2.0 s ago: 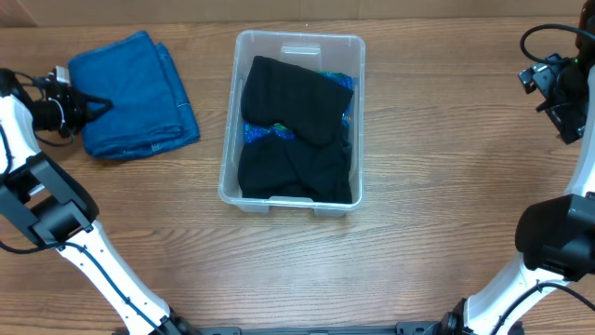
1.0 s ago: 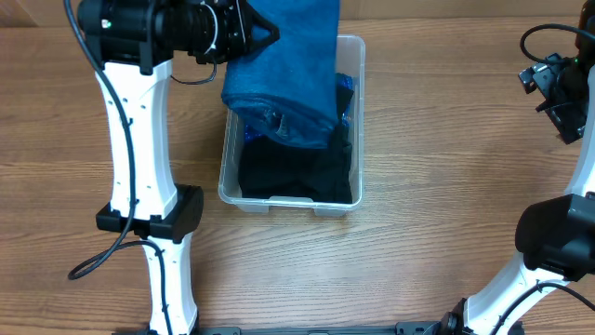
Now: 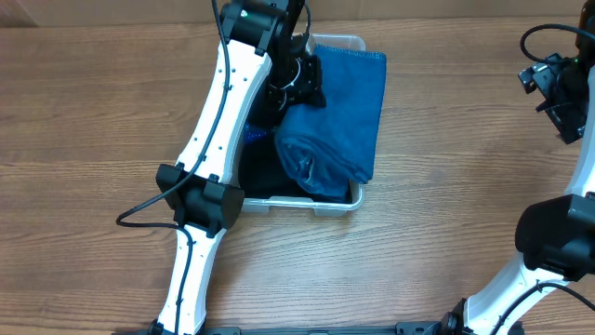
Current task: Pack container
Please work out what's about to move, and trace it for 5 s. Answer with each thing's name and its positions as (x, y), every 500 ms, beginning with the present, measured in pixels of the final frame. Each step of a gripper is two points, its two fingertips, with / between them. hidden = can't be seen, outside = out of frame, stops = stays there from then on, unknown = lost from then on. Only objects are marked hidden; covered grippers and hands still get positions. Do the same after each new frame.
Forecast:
folded blue jeans: (332, 119) (314, 120) (296, 122) (292, 123) stops
robot's left gripper: (311, 105)/(321, 103) (270, 101)/(293, 92) (239, 92)/(256, 87) (250, 115)/(258, 113) (262, 72)/(264, 72) (258, 106)/(259, 106) (302, 52)/(302, 52) (310, 74)/(310, 74) (298, 47)/(298, 47) (297, 87)/(297, 87) (299, 67)/(299, 67)

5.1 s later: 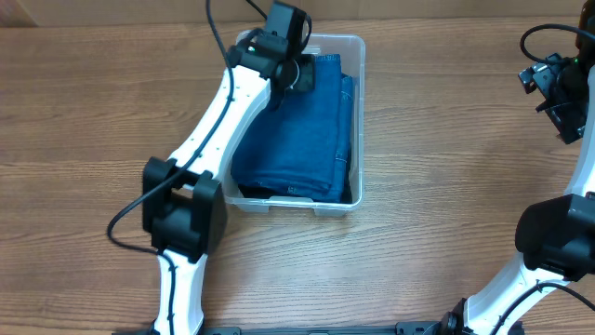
robot's left gripper: (299, 75)/(299, 75) (298, 74)/(306, 74) (217, 74)/(280, 76) (183, 187)/(244, 207) (207, 200)/(261, 222) (198, 182)/(246, 207) (177, 187)/(228, 204) stops
robot's right gripper: (530, 94)/(561, 137) (530, 94)/(561, 137) (530, 94)/(561, 137) (530, 94)/(561, 137) (530, 94)/(561, 137) (530, 94)/(561, 137) (530, 94)/(561, 137) (530, 94)/(561, 137) (530, 95)/(561, 137) (538, 82)/(570, 130) (523, 116)/(562, 167)

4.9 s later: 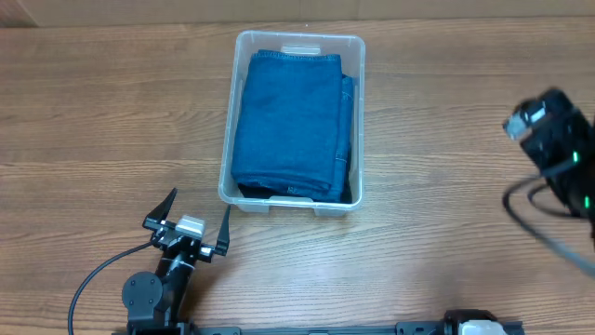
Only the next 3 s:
robot's right gripper: (518, 106)/(560, 157) (480, 157)/(510, 184) (453, 175)/(485, 184) (443, 178)/(481, 179) (435, 183)/(473, 190) stops

